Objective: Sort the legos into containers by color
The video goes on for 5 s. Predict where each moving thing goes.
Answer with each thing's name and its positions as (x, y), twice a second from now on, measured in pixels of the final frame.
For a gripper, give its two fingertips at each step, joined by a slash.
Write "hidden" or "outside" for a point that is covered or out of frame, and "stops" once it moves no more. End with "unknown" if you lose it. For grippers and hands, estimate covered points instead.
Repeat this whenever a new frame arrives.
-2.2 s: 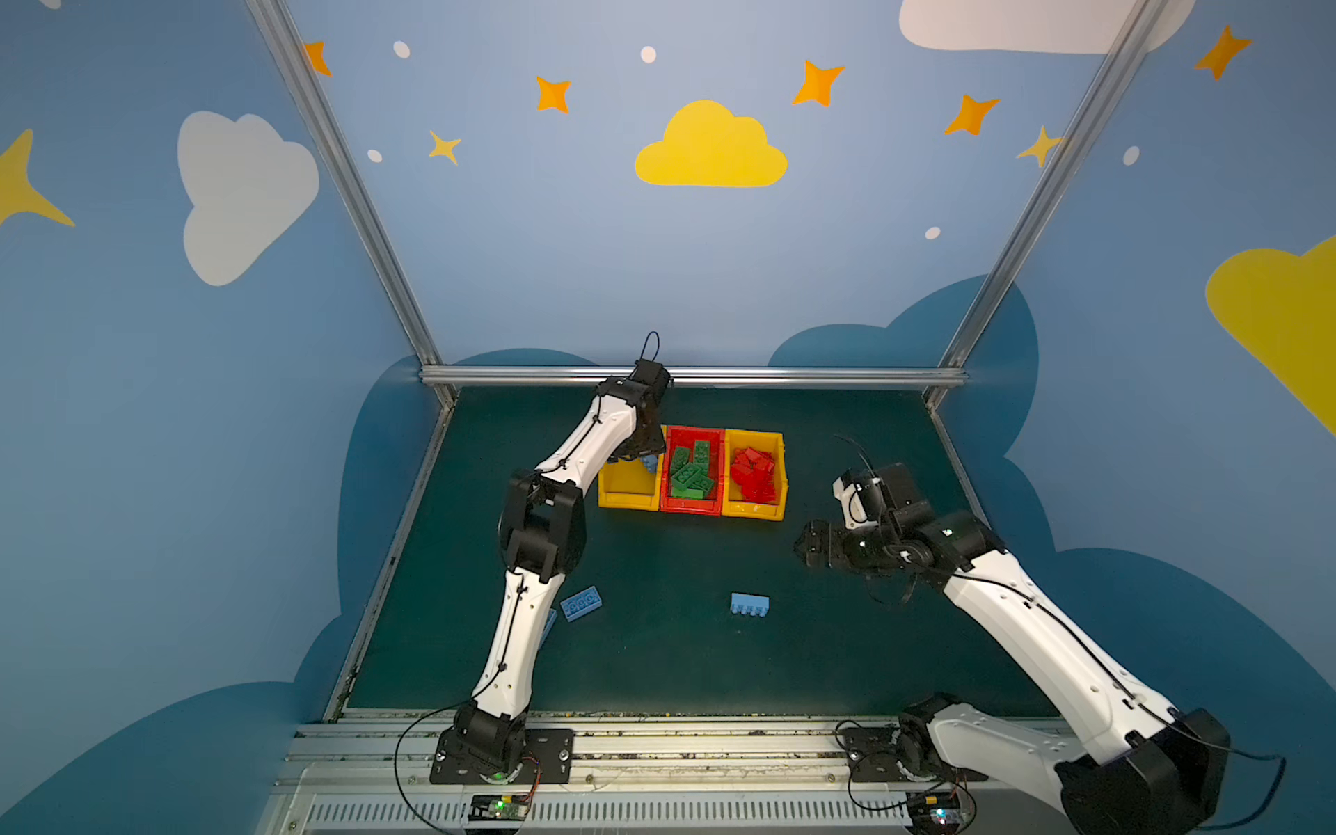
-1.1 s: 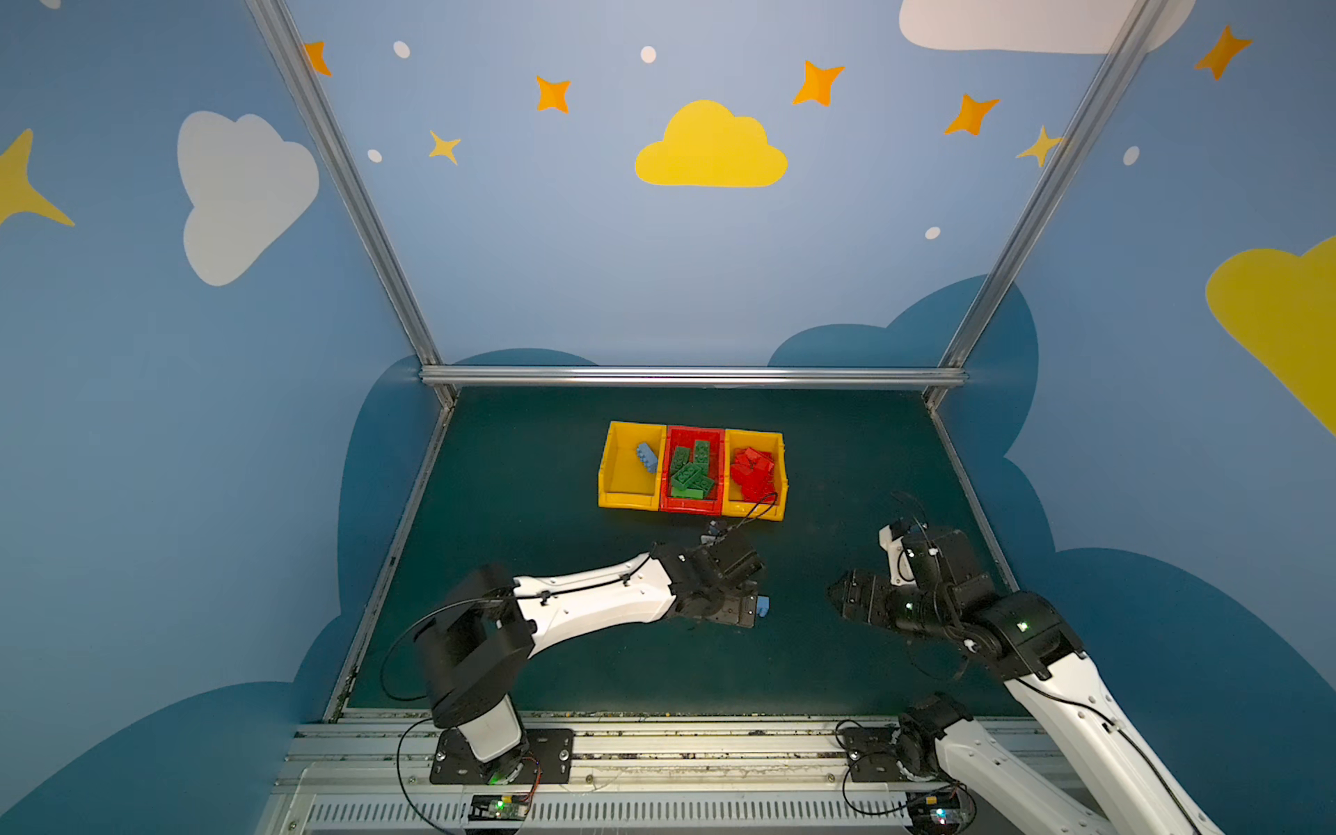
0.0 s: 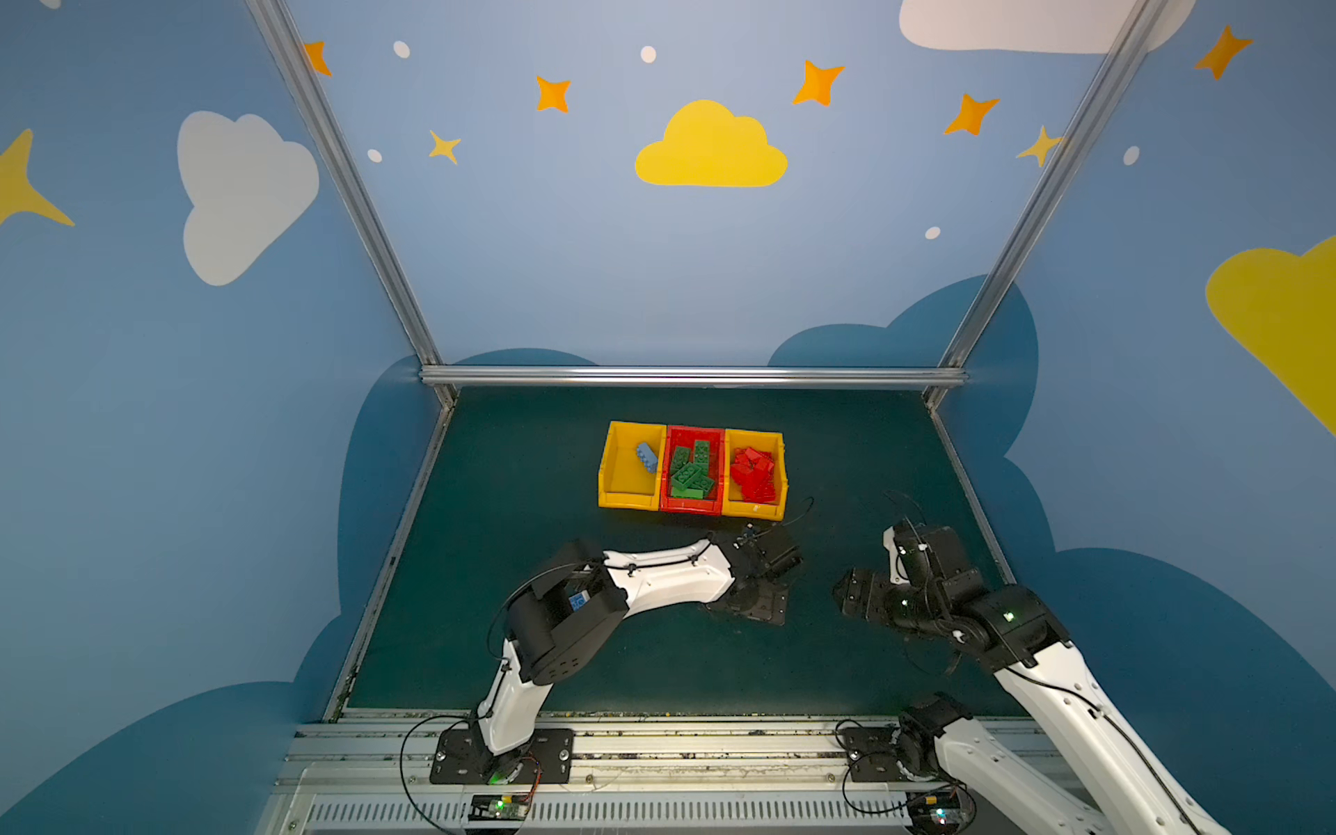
left gripper: (737, 612)/(779, 620) (737, 607)/(774, 618) (737, 605)/(766, 612) (689, 550)/(718, 551) (615, 467)/(647, 460) (608, 481)/(649, 472) (591, 556)/(628, 544) (577, 617)/(612, 600) (582, 619)/(620, 602) (578, 612)/(622, 595) (594, 566)/(627, 555)
right gripper: (835, 601)/(841, 580) (839, 599)/(845, 578) (839, 597)/(845, 576) (820, 568)/(827, 549) (796, 540)/(804, 519) (801, 541)/(807, 520) (807, 555)/(813, 534) (802, 571)/(809, 550) stops

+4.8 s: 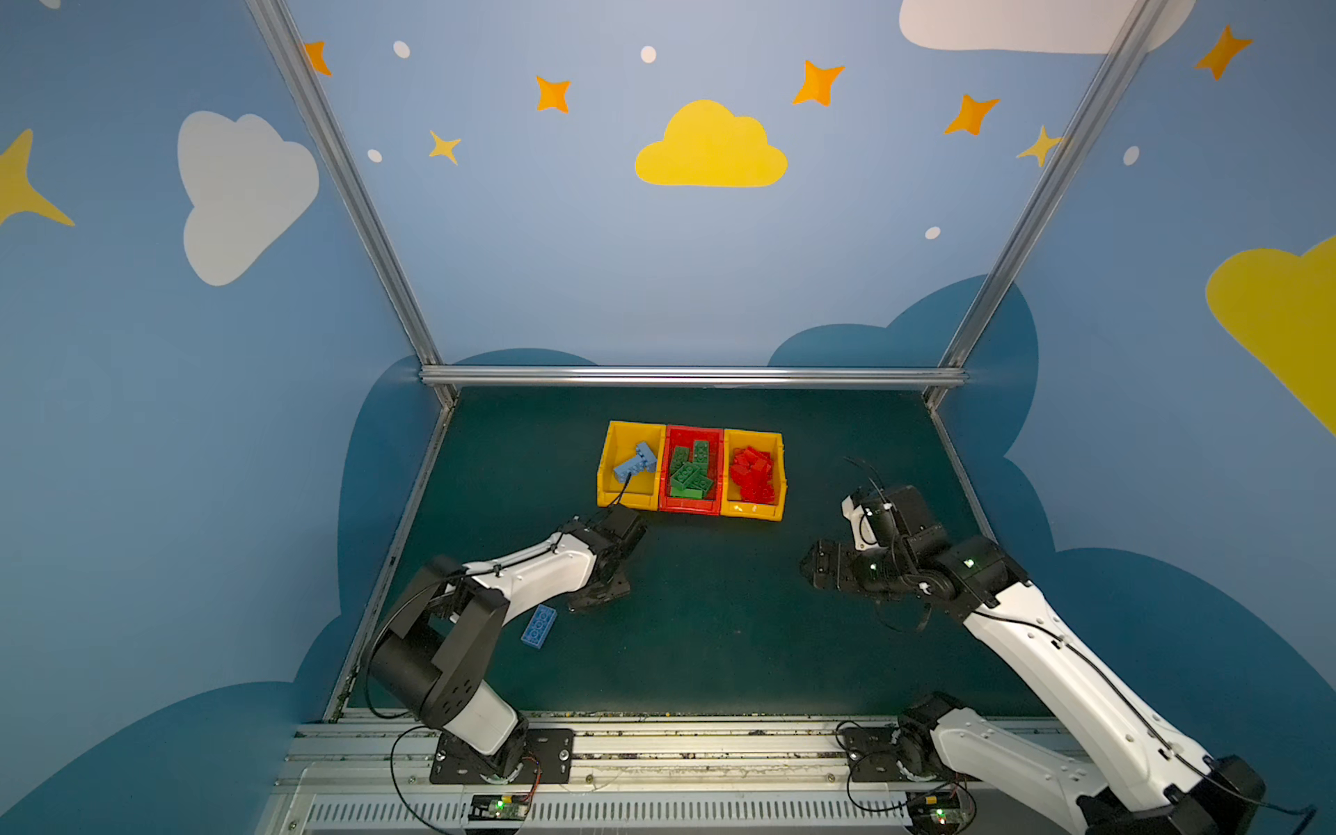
blue lego brick: (539, 626) (539, 626) (539, 626) (539, 626) hidden hidden hidden hidden hidden hidden (632, 468)
left gripper: (580, 607)/(616, 595) (609, 518)/(640, 508) (616, 475)/(654, 465) (583, 535)/(622, 521) (552, 616)/(590, 595) (556, 639)/(599, 615) (564, 637)/(606, 615) (574, 607)/(608, 590) (605, 532)/(635, 520) (615, 489)/(648, 480) (612, 478)/(642, 467)

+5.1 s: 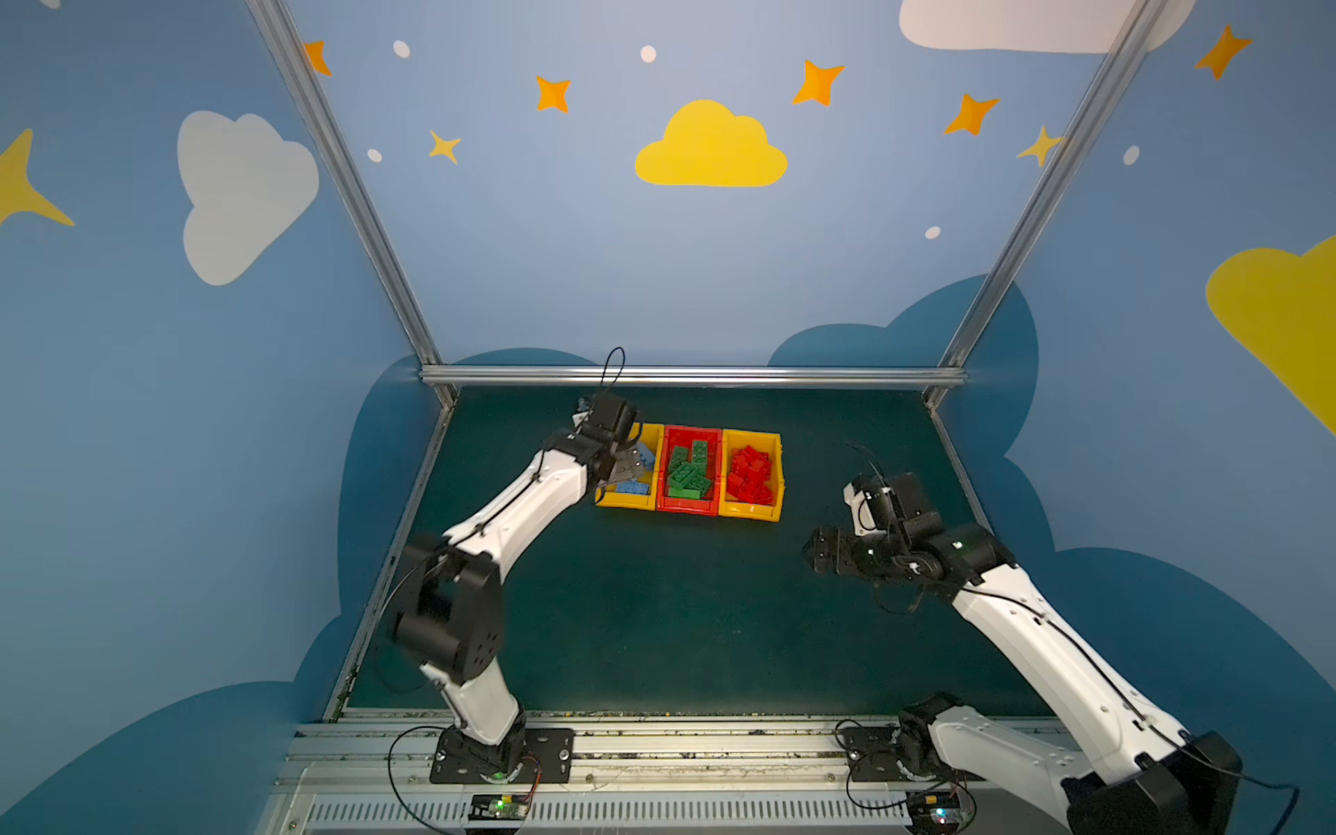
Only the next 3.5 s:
left gripper: (609, 478)/(639, 466) (461, 564)/(551, 547) (451, 569)/(535, 544) (461, 545)/(540, 522) (470, 538)/(547, 522) stops
right gripper: (804, 559)/(810, 539) (835, 578)/(837, 555) (843, 557)/(848, 539) (842, 540)/(844, 521) stops

